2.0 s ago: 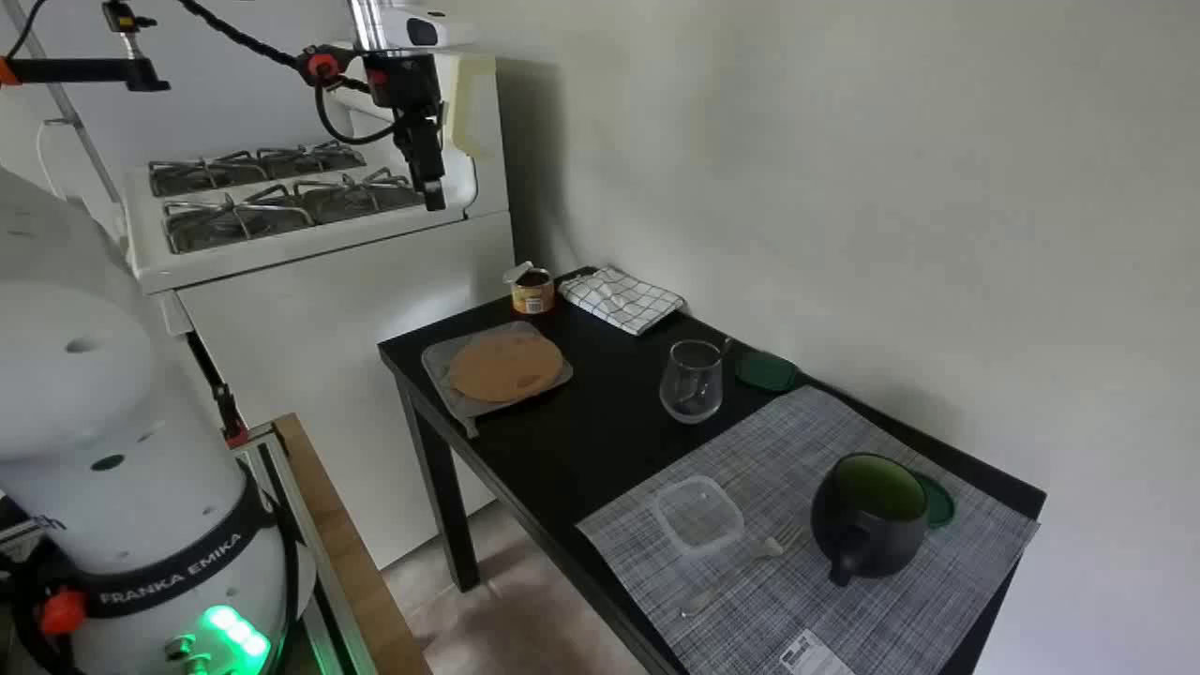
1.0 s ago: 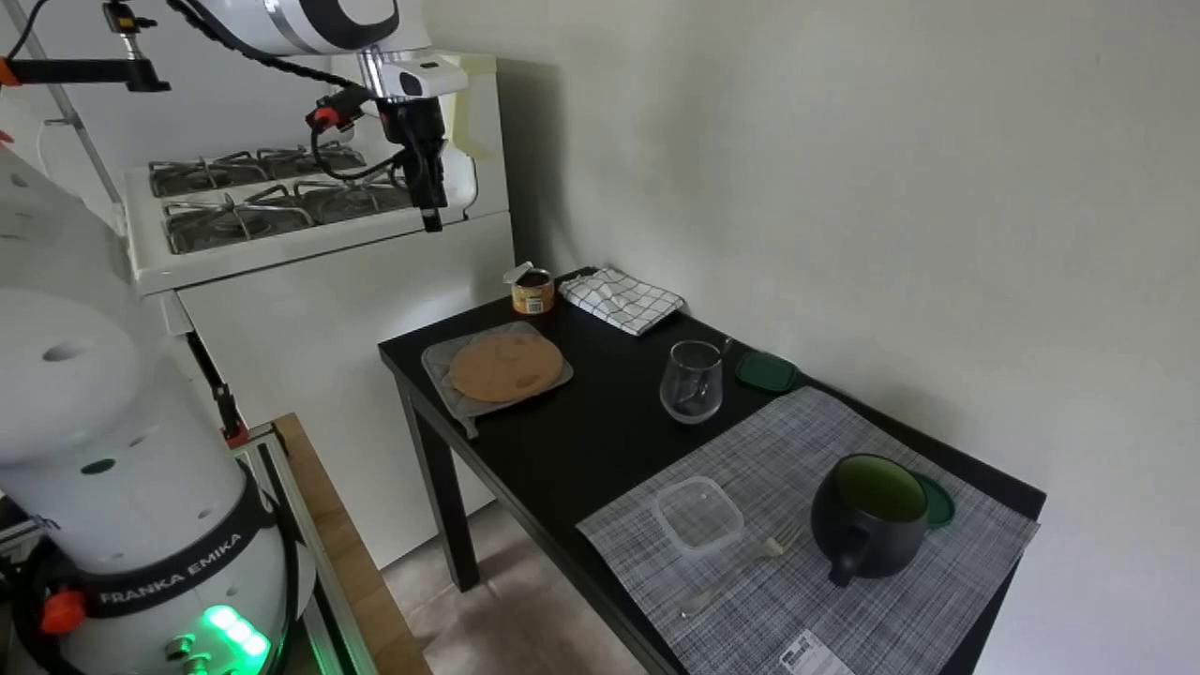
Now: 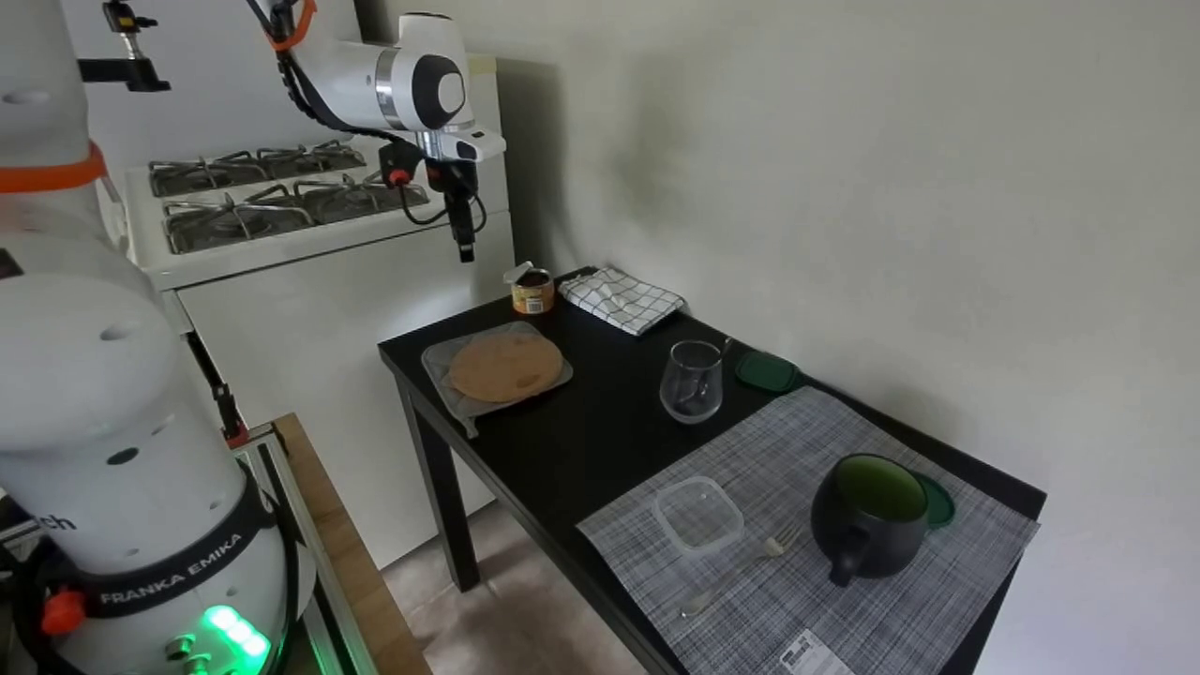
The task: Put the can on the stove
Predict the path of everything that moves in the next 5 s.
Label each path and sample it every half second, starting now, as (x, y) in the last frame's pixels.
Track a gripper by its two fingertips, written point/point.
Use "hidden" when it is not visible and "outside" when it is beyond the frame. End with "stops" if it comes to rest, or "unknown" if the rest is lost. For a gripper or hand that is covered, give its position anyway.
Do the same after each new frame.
small orange can: (532, 292) (532, 292) (532, 293) (532, 294) (530, 286) (526, 270) (521, 254) (501, 231) (470, 202) (408, 174) (380, 170)
gripper: (470, 259)/(462, 238) (504, 276)/(494, 252) (535, 282)/(528, 263) (543, 290)/(539, 273) (547, 298)/(546, 291) (543, 295)/(543, 292) (534, 266)/(534, 263) (511, 225)/(509, 222) (490, 201)/(488, 199) (426, 170)/(423, 167) (390, 165)/(386, 162)

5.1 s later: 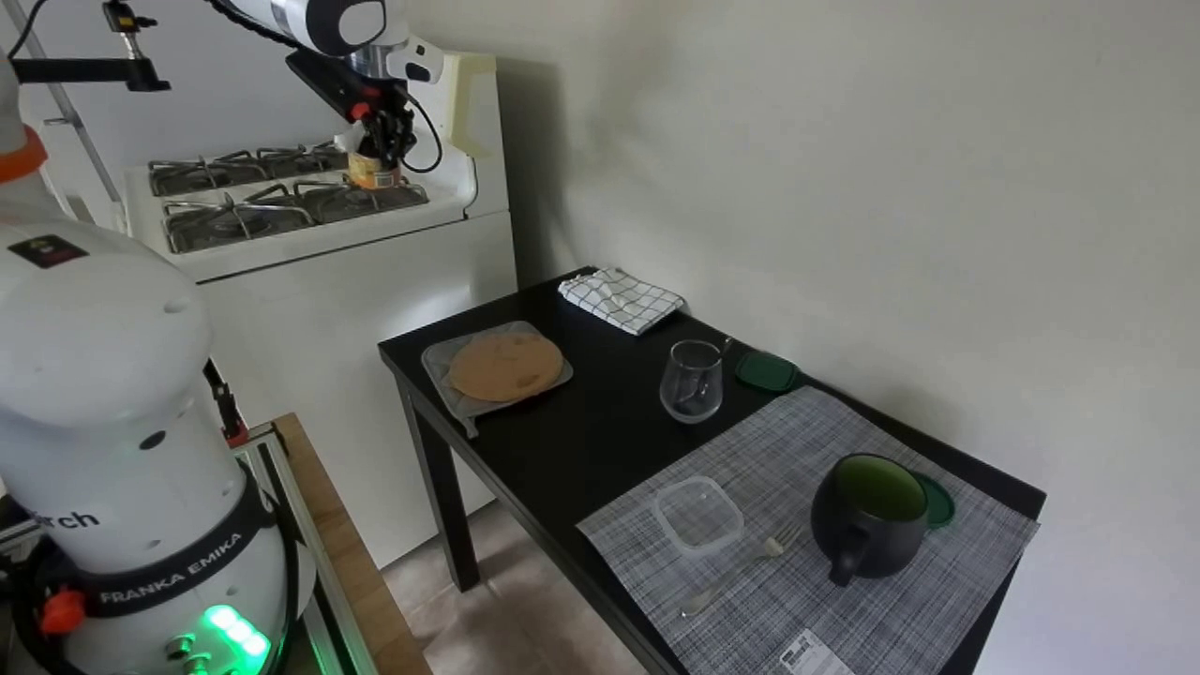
small orange can: (373, 169) (386, 181) (390, 189) (411, 189) (413, 191) (405, 193) (394, 185) (379, 166) (367, 172) stops
gripper: (393, 166)/(389, 163) (406, 179)/(402, 176) (404, 182)/(400, 180) (426, 180)/(422, 178) (428, 181)/(424, 180) (422, 183)/(418, 182) (411, 177)/(407, 176) (396, 154)/(392, 152) (385, 165)/(380, 163) (379, 163)/(374, 162) (381, 165)/(365, 158)

